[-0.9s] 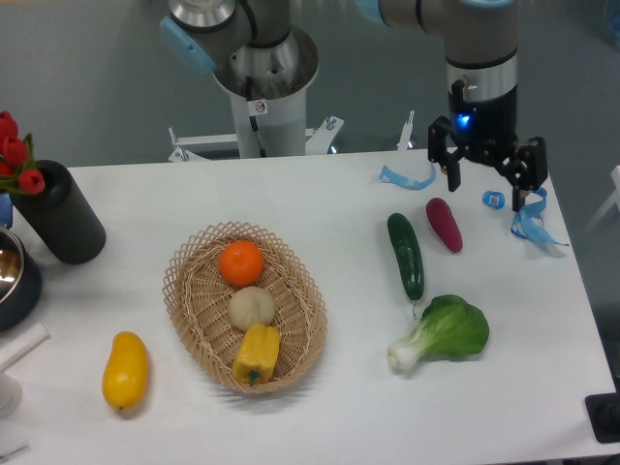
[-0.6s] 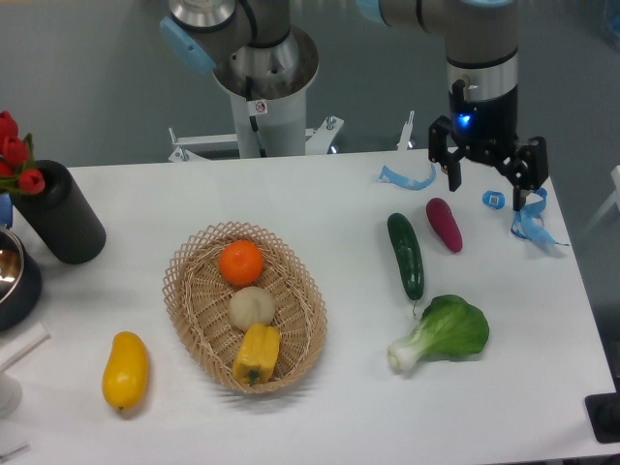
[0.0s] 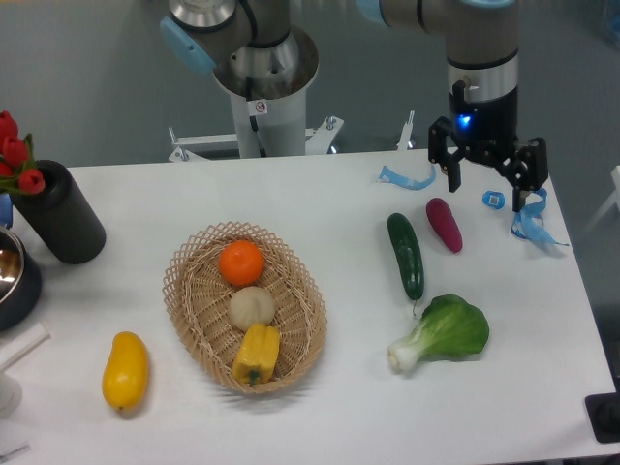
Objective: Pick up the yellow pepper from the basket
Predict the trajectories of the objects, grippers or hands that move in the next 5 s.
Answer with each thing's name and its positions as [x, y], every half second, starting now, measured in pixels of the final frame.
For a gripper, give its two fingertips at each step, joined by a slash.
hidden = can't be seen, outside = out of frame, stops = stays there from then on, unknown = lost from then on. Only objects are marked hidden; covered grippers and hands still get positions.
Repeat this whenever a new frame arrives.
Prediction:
gripper: [516, 208]/[457, 190] [510, 209]/[449, 195] [497, 218]/[433, 210] [475, 241]/[411, 237] [428, 279]/[366, 274] [373, 304]/[311, 290] [308, 340]/[252, 319] [292, 355]/[240, 334] [288, 359]/[237, 337] [280, 360]/[230, 338] [280, 361]/[231, 339]

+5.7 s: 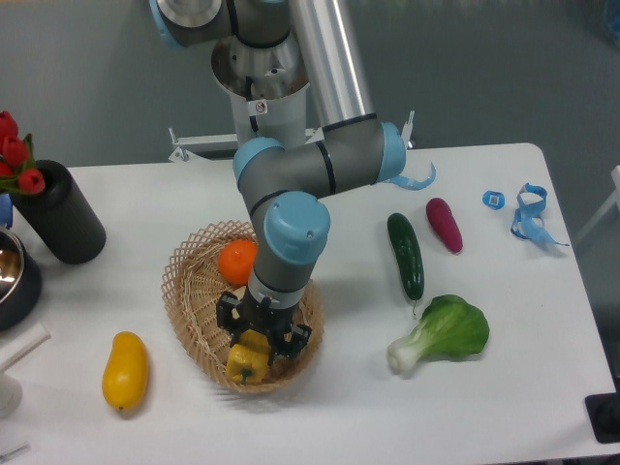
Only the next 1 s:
yellow bell pepper: [250, 354] [280, 347] [392, 314]
gripper: [262, 358]/[242, 349] [293, 348]/[271, 339] [408, 315]/[385, 306]

